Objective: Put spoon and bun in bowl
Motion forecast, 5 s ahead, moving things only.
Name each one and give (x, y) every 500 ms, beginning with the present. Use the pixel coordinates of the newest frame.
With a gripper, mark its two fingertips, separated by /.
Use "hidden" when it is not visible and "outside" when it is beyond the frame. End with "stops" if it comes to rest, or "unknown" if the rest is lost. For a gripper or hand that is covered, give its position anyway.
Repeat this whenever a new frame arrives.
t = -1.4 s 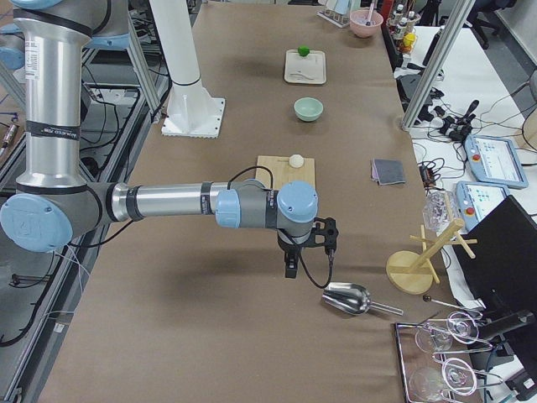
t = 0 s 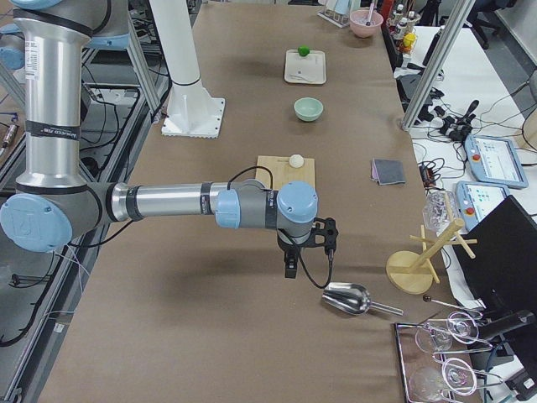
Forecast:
robot's left gripper: outside outside outside outside outside outside (310, 4)/(312, 11) (321, 24)/(319, 31) (322, 52)/(316, 58) (317, 64)/(310, 71) (309, 70)/(302, 76)
robot's right gripper: (291, 241)/(290, 271) (290, 241)/(289, 271) (291, 241)/(290, 271) (291, 241)/(289, 271) (291, 241)/(290, 271) (292, 240)/(292, 269) (293, 238)/(293, 268) (293, 238)/(293, 267) (296, 237)/(295, 266) (309, 225)/(311, 253) (315, 213)/(316, 240)

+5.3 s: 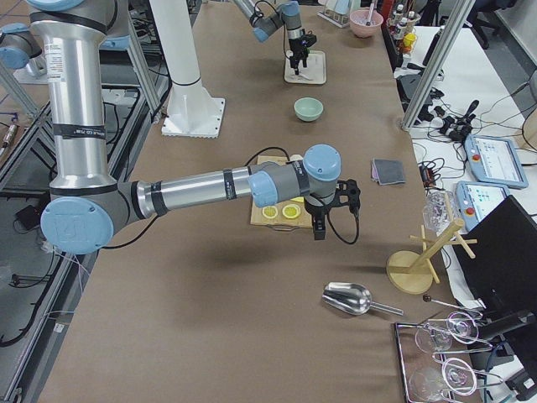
white spoon: (302, 76) (302, 76) (302, 76) (302, 76) (302, 76) (302, 76) (305, 75) (311, 73) (317, 72) (320, 74) (319, 78)
robot's left gripper: (302, 71)/(294, 78) (297, 72)/(291, 77) (295, 75)/(291, 78) (296, 76)/(292, 80) (297, 77)/(293, 81) (297, 79)/(294, 82) (297, 79)/(296, 80) (304, 73)/(302, 74) (308, 75)/(306, 76) (310, 77)/(309, 78) (309, 81)/(308, 82)
robot's right gripper: (315, 209)/(317, 235) (316, 203)/(320, 229) (316, 202)/(320, 228) (316, 204)/(320, 230) (315, 202)/(319, 228) (317, 194)/(322, 219) (318, 190)/(323, 214) (317, 186)/(322, 209) (313, 174)/(318, 196) (313, 162)/(315, 182) (305, 153)/(307, 171)

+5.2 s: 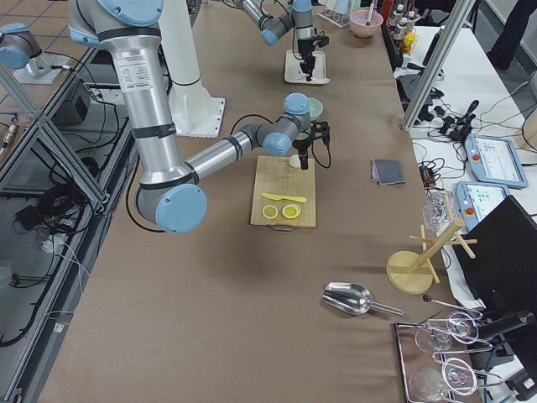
white bun: (296, 160) (296, 160) (297, 160) (299, 160) (304, 154) (308, 149) (312, 140) (314, 122) (313, 113) (312, 103) hidden
white spoon: (319, 80) (318, 82) (317, 84) (316, 85) hidden hidden hidden hidden hidden (300, 105) hidden
robot's left gripper: (308, 84)/(307, 85) (307, 87)/(306, 88) (306, 88)/(305, 88) (306, 89)/(304, 90) (300, 97)/(298, 98) (298, 101)/(296, 102) (306, 95)/(300, 101) (322, 67)/(314, 74) (331, 36)/(324, 44) (328, 26)/(322, 34) (327, 25)/(321, 32)
robot's right gripper: (303, 151)/(305, 169) (297, 148)/(298, 165) (296, 150)/(297, 164) (301, 156)/(301, 158) (310, 146)/(310, 148) (311, 143)/(311, 145) (312, 139)/(312, 141) (315, 118)/(315, 119) (317, 103)/(317, 104) (312, 100)/(312, 100) (312, 91)/(314, 101)

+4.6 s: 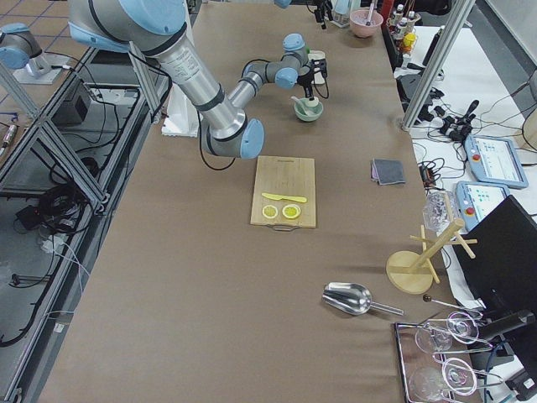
robot's left gripper: (328, 25)/(322, 33) (327, 24)/(321, 32) (322, 22)/(317, 30) (315, 9)/(311, 17) outside outside outside outside outside outside outside
robot's right gripper: (312, 98)/(312, 100) (313, 90)/(316, 102) (321, 119)/(330, 133) (340, 152)/(350, 167) (338, 193)/(347, 215) (304, 225)/(307, 251) (287, 235)/(286, 264) (281, 245)/(279, 274) stops

